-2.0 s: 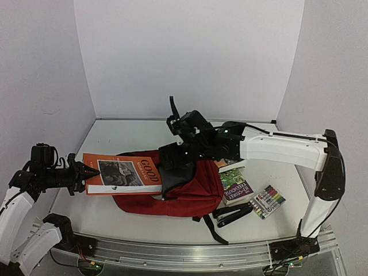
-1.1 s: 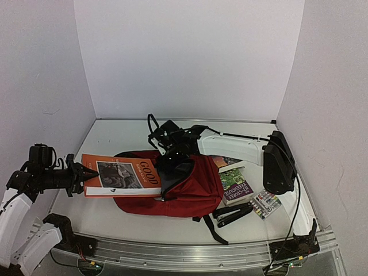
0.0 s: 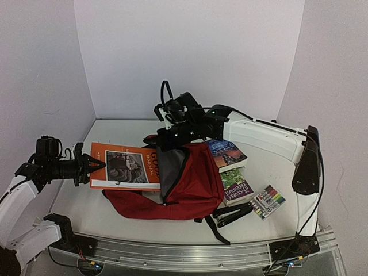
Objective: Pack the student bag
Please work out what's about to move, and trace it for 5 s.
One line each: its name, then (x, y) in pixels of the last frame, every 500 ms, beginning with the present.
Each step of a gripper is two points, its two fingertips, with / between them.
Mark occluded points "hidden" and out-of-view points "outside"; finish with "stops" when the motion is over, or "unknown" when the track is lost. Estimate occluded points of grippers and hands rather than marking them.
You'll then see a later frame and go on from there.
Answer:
orange Good Morning book: (128, 167) (136, 169) (153, 172) (159, 176) (162, 179) (167, 177) (177, 172) (176, 173) (174, 174) stops
robot's left gripper: (103, 170)/(105, 164) (110, 174)/(111, 169) (129, 174)/(131, 170) (131, 178)/(141, 170) (119, 186)/(132, 177) (137, 182)/(144, 177) (146, 175)/(152, 171) (122, 171)/(135, 162) (116, 178)/(131, 168) (120, 176)/(135, 164) (122, 176)/(136, 163)
robot's right gripper: (158, 143)/(159, 143) (156, 141)/(156, 141) (155, 139)/(155, 139) (157, 139)/(158, 139) (158, 138)/(158, 138) (159, 139)/(160, 139) (161, 142)/(161, 142) (180, 149)/(181, 149) (188, 146)/(204, 150) (214, 125)/(230, 134) (242, 144)/(254, 158)

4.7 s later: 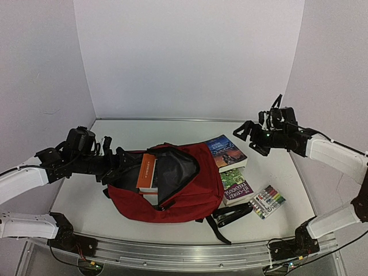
blue Jane Eyre book: (224, 153) (224, 153) (224, 153) (224, 153) (221, 151) (230, 143) (219, 124) (176, 121) (171, 126) (167, 122) (167, 123)
robot's left gripper: (122, 175)/(136, 162) (121, 176)/(135, 163) (117, 174)/(131, 160) (115, 173)/(129, 158) (113, 176)/(127, 161) (113, 168)/(127, 154) (122, 151)/(134, 140) (134, 141)/(142, 131) (137, 137)/(142, 127) (138, 138)/(143, 127) (138, 139)/(139, 129)
robot's right gripper: (234, 133)/(250, 145) (238, 147)/(249, 162) (237, 152)/(245, 168) (234, 157)/(239, 170) (234, 156)/(236, 161) (242, 143)/(244, 147) (240, 114)/(243, 118) (202, 114)/(203, 117) (196, 115)/(197, 119) (196, 108)/(196, 113) (196, 107)/(195, 112)

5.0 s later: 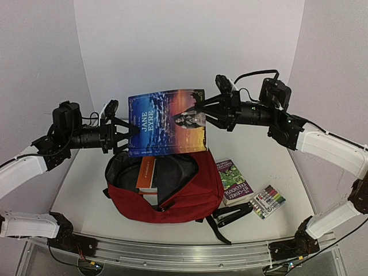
blue Jane Eyre book: (167, 123) (168, 123) (169, 122) (169, 121) (167, 116) (166, 120) (148, 139) (125, 149) (117, 151) (118, 152) (116, 155)
robot's left gripper: (137, 139)/(139, 130) (139, 138)/(140, 127) (132, 141)/(136, 128) (139, 147)/(145, 133) (140, 132)/(139, 121) (135, 126)/(135, 123) (127, 145)/(129, 141) (104, 153)/(108, 149) (97, 155)/(100, 151) (99, 155)/(102, 151) (95, 157)/(98, 153)
robot's right gripper: (196, 107)/(195, 111) (195, 107)/(195, 112) (195, 119)/(197, 123) (197, 107)/(197, 112) (199, 96)/(198, 102) (198, 104)/(198, 109) (199, 113)/(211, 124) (189, 148)/(209, 153) (160, 167)/(183, 167) (152, 172)/(168, 170) (171, 150)/(172, 150)

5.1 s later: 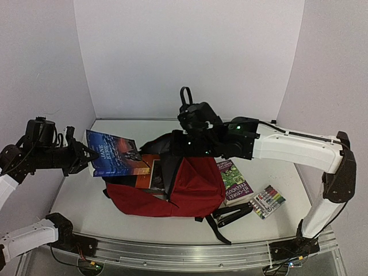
red backpack: (168, 181) (171, 177) (171, 176) (171, 176) (171, 176) (171, 176) (172, 176) (175, 176) (175, 178) stops
orange Good Morning book: (172, 175) (178, 175) (178, 175) (178, 175) (178, 175) (177, 175) (179, 175) (184, 174) stops
blue Jane Eyre book: (116, 155) (132, 164) (147, 165) (162, 165) (172, 166) (173, 169) (174, 171) hidden hidden hidden hidden
purple and green Treehouse book: (231, 182) (234, 180) (234, 180) (234, 180) (234, 180) (234, 180) (235, 180) (239, 179) stops
robot's left gripper: (95, 159)/(98, 155) (113, 166)/(116, 162) (131, 166)/(134, 162) (134, 174)/(136, 170) (160, 168)/(163, 165) (142, 172)/(154, 161) (151, 181)/(159, 176) (174, 175)/(180, 170) (153, 169)/(164, 161) (131, 171)/(145, 159) (124, 171)/(140, 157)
robot's right gripper: (173, 144)/(173, 144) (170, 134)/(170, 134) (168, 133)/(168, 133) (162, 131)/(163, 131) (161, 131)/(162, 131) (162, 133)/(162, 133) (163, 134)/(163, 134) (165, 134)/(165, 134) (199, 144)/(199, 144) (207, 154)/(223, 162) (241, 139)/(259, 151)

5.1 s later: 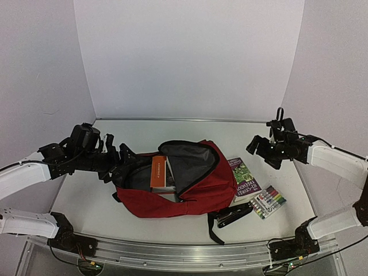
red backpack: (176, 179) (176, 179) (175, 180) (164, 180) (153, 180) (142, 179) stops
orange Good Morning book: (185, 174) (185, 174) (185, 174) (172, 173) (160, 172) (148, 172) stops
purple and green Treehouse book: (240, 179) (240, 179) (240, 179) (240, 179) (241, 178) (241, 178) (231, 176) (221, 175) (213, 174) stops
robot's left gripper: (123, 173)/(139, 159) (99, 174)/(118, 163) (110, 176)/(127, 166) (111, 163)/(111, 163) (91, 163)/(91, 162) (87, 166)/(92, 158) (82, 168)/(92, 155) (103, 149)/(114, 136) (168, 145)/(184, 135) (193, 159)/(208, 150) (203, 162)/(218, 152)
robot's right gripper: (247, 148)/(265, 159) (237, 171)/(257, 178) (232, 178)/(253, 184) (233, 172)/(253, 179) (225, 180)/(247, 182) (230, 179)/(243, 178) (234, 175)/(235, 175) (221, 163)/(222, 163) (217, 164)/(218, 164) stops

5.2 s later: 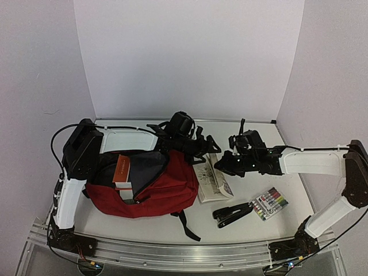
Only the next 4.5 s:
purple and green Treehouse book: (212, 177) (214, 178) (217, 177) (214, 166) (213, 142) (210, 144) (210, 138) (211, 136) (199, 137) (153, 129)
robot's left gripper: (205, 161)/(220, 152) (209, 164)/(217, 159) (212, 164)/(214, 163) (208, 148)/(210, 147) (201, 120)/(203, 119) (200, 124)/(201, 123) (188, 128)/(197, 120) (197, 135)/(202, 126) (197, 133)/(198, 130) (138, 125)/(140, 122)
robot's right gripper: (216, 166)/(217, 166) (215, 167)/(217, 168) (214, 152)/(229, 159) (234, 140)/(247, 152) (232, 145)/(239, 156) (217, 150)/(220, 154) (219, 142)/(219, 144) (220, 139)/(219, 141) (218, 141)/(217, 144) (196, 139)/(207, 147)

